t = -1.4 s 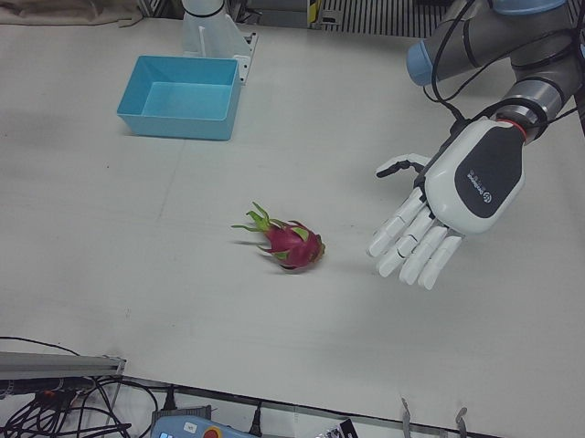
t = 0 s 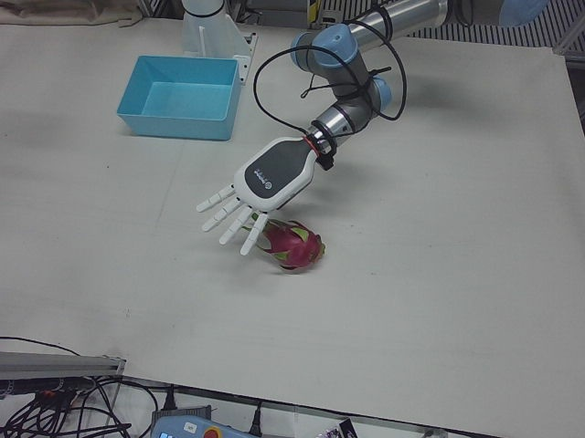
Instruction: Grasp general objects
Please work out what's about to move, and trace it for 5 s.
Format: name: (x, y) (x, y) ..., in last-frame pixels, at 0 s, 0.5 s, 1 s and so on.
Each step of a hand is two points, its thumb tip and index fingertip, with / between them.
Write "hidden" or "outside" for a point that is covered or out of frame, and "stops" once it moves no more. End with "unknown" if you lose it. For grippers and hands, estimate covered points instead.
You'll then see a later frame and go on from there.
pink dragon fruit with green leaves: (289, 242) (289, 242) (289, 242) (290, 240) (291, 239) (292, 239) (293, 236) (294, 232) (275, 220) (226, 188) (184, 143)
five-fingered robot hand: (250, 195)/(198, 209) (261, 205)/(216, 225) (271, 214)/(231, 241) (276, 219)/(239, 251) (280, 223)/(246, 262) (281, 225)/(248, 264) (282, 227)/(260, 257) (283, 229)/(274, 248) (264, 220)/(256, 238) (217, 191)/(209, 207) (173, 146)/(163, 159)

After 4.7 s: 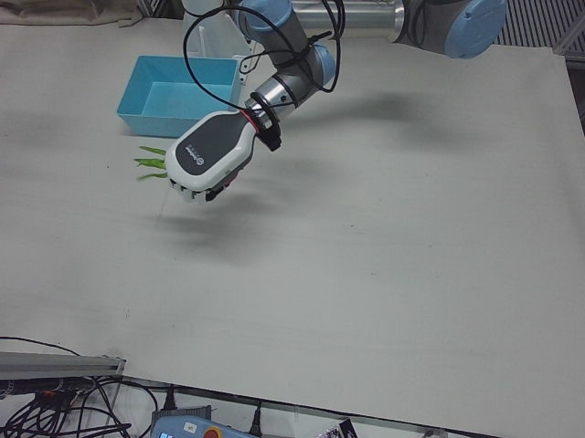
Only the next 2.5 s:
pink dragon fruit with green leaves: (197, 168) (175, 125) (153, 81) (155, 87) (162, 102) (164, 103)
five-fingered robot hand: (188, 172)/(181, 187) (160, 125)/(150, 138) (132, 77)/(119, 88) (134, 74)/(115, 83) (138, 87)/(113, 97) (131, 99)/(98, 114)

